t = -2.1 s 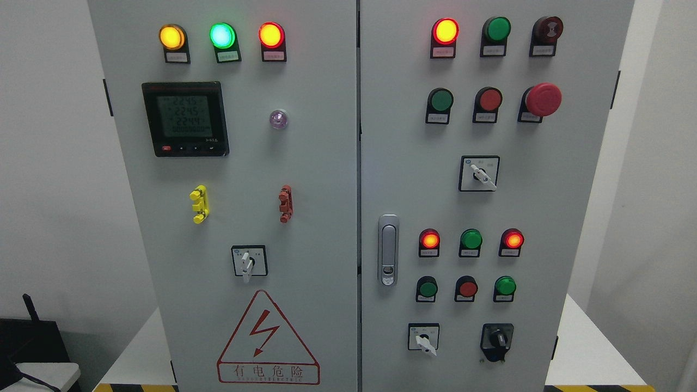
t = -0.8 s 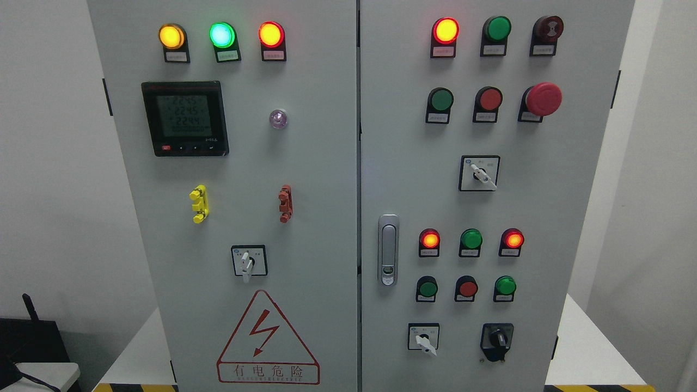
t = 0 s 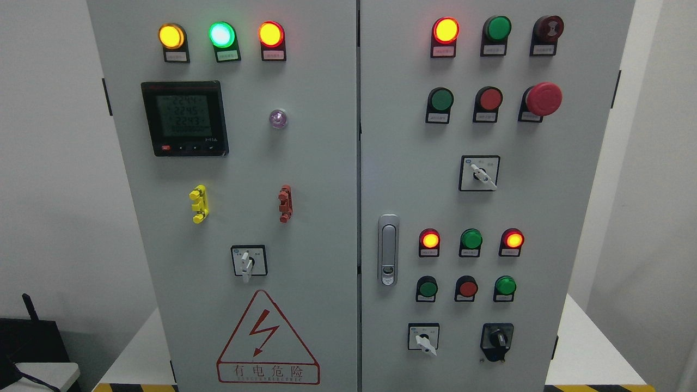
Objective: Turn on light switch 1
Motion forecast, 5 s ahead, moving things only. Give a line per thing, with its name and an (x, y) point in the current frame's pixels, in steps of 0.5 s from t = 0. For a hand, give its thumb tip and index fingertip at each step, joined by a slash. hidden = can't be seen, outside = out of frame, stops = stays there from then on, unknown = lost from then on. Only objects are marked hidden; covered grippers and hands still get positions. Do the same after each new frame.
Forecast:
dark robot hand: outside outside outside (153, 310)/(170, 309) (199, 295)/(198, 299) (228, 289)/(215, 296) (240, 283)/(225, 293) (241, 277)/(226, 290) (243, 274)/(229, 287) (245, 270)/(233, 283) (248, 267)/(237, 279)

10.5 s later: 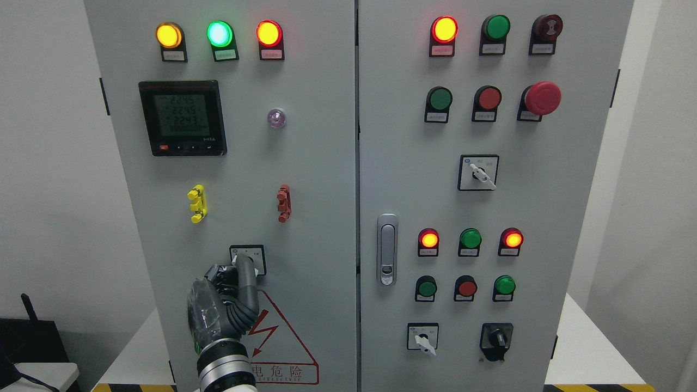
dark robot hand: (243, 255)/(237, 271) (237, 253)/(235, 271) (247, 253)/(240, 273) (253, 254)/(243, 276) (256, 260)/(245, 282) (249, 283)/(240, 302) (235, 316)/(226, 332) (196, 378)/(183, 389) outside outside outside

